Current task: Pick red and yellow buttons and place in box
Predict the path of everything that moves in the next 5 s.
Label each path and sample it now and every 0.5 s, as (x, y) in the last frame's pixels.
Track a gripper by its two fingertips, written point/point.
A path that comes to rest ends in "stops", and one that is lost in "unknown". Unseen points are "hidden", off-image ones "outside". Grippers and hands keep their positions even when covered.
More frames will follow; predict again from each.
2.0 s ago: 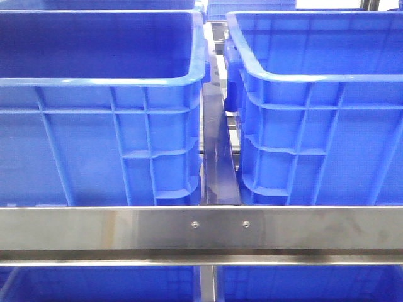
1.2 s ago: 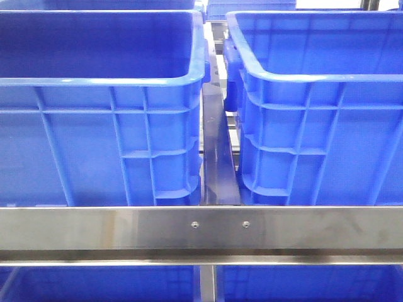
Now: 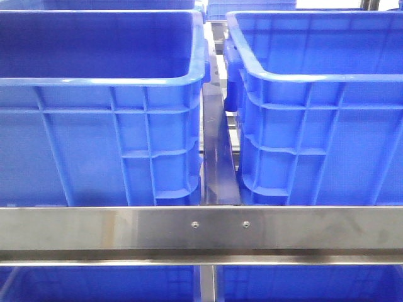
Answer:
left gripper: outside outside (41, 36)/(94, 35) (49, 55)/(100, 55) (62, 81)/(108, 84) (68, 92)/(105, 93) (74, 103)/(102, 103) (78, 107)/(100, 107) outside outside outside

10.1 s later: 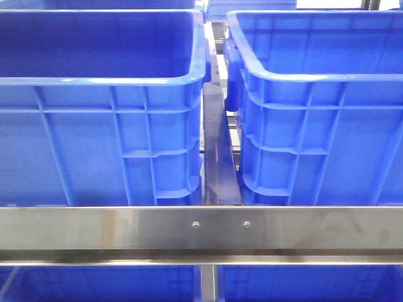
red push button: hidden hidden (359, 34) (328, 65) hidden (328, 82) stops
right gripper: outside outside (350, 27)/(371, 30) (316, 60)/(340, 63) (313, 78)/(337, 80) (305, 80)/(346, 82) outside outside outside outside outside

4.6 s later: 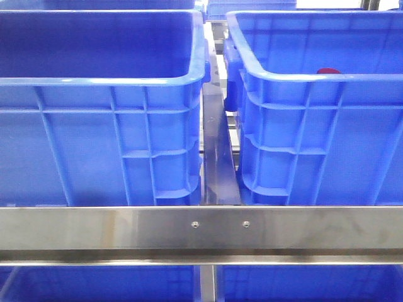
left gripper: outside outside outside (0, 85)/(39, 86) (8, 97)/(50, 98) (22, 110)/(53, 111) (25, 93)/(46, 92) outside outside outside outside

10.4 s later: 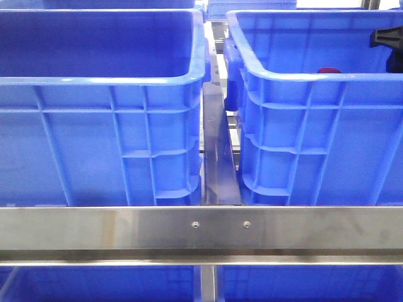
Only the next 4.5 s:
right gripper: (388, 69)/(402, 72) (382, 82)/(402, 84) (370, 84)/(402, 87) (382, 27)/(402, 30) outside outside outside outside outside outside

